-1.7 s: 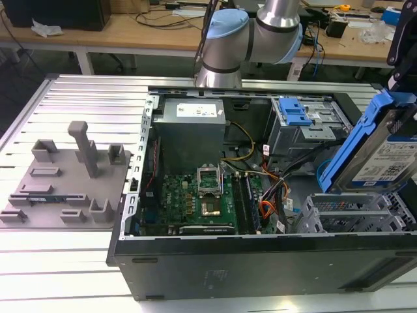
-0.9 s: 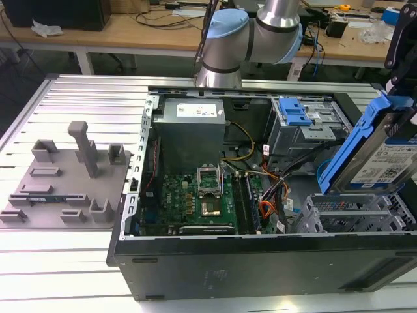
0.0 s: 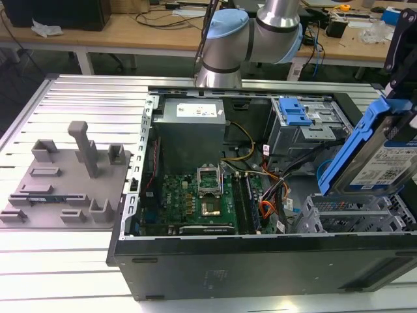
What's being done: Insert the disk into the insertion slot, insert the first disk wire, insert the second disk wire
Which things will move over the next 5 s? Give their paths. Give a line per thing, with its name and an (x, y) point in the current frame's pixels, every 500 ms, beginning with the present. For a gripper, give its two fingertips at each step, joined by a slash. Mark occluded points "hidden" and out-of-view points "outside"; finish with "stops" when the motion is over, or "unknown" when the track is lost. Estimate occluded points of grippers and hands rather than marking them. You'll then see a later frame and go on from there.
hard disk in blue caddy: (385, 151) (384, 153) (382, 156) (381, 158) (380, 160) (378, 162) (377, 164) (376, 166) (374, 168) (372, 172) (369, 176)
gripper: (385, 120)/(397, 137) (383, 122)/(396, 140) (381, 125)/(394, 142) (380, 127)/(392, 144) (379, 130)/(391, 147) (377, 132)/(389, 149) (376, 135)/(388, 152) (375, 137)/(387, 155) (373, 140)/(385, 158) (370, 144)/(381, 161) (367, 148)/(378, 165)

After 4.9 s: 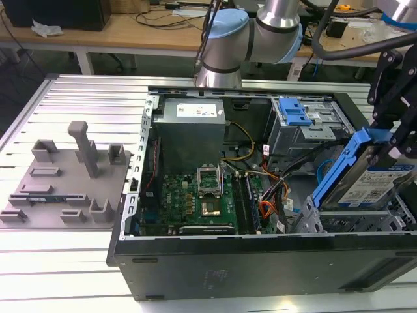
hard disk in blue caddy: (370, 175) (367, 179) (364, 184) (359, 190) (353, 199) (346, 208) (339, 217) stops
gripper: (368, 147)/(378, 164) (364, 152)/(374, 169) (359, 158)/(369, 175) (356, 160)/(368, 181) (354, 151)/(374, 188) (353, 149)/(376, 189) (353, 149)/(376, 189) (353, 149)/(376, 189) (353, 149)/(376, 189) (348, 140)/(369, 178) (340, 127)/(359, 161)

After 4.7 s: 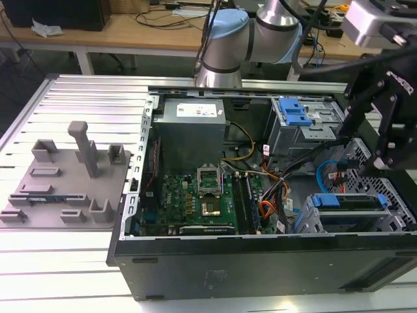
gripper: (345, 136)/(366, 172) (337, 123)/(355, 155) (331, 113)/(348, 143) (333, 118)/(353, 144) (338, 127)/(362, 150) (346, 128)/(373, 148) (357, 129)/(387, 147) (364, 130)/(395, 145) (368, 138)/(390, 148) (374, 139)/(393, 148) (376, 140)/(394, 149)

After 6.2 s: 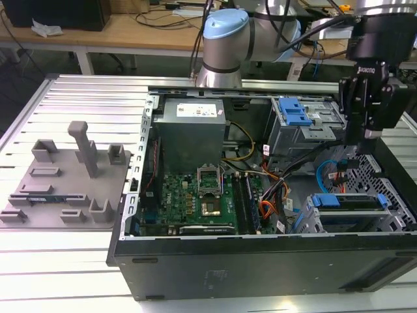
gripper: (351, 145)/(364, 153) (346, 153)/(359, 161) (346, 155)/(358, 163) (345, 157)/(358, 165) (346, 157)/(358, 165) (346, 157)/(359, 165) (347, 158)/(357, 164) (348, 159)/(357, 164) (346, 158)/(356, 164) (347, 159)/(356, 165) (348, 161)/(355, 165)

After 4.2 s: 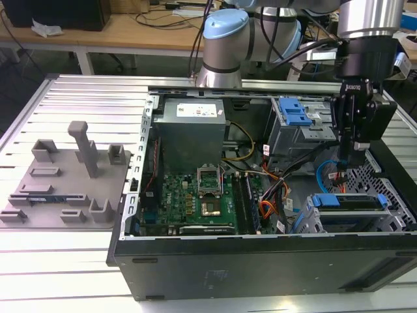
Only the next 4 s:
gripper: (347, 159)/(356, 164) (347, 160)/(356, 165) (350, 163)/(353, 164) (351, 163)/(353, 164) (354, 163)/(357, 164) (355, 166)/(357, 168) (349, 164)/(351, 166) stops

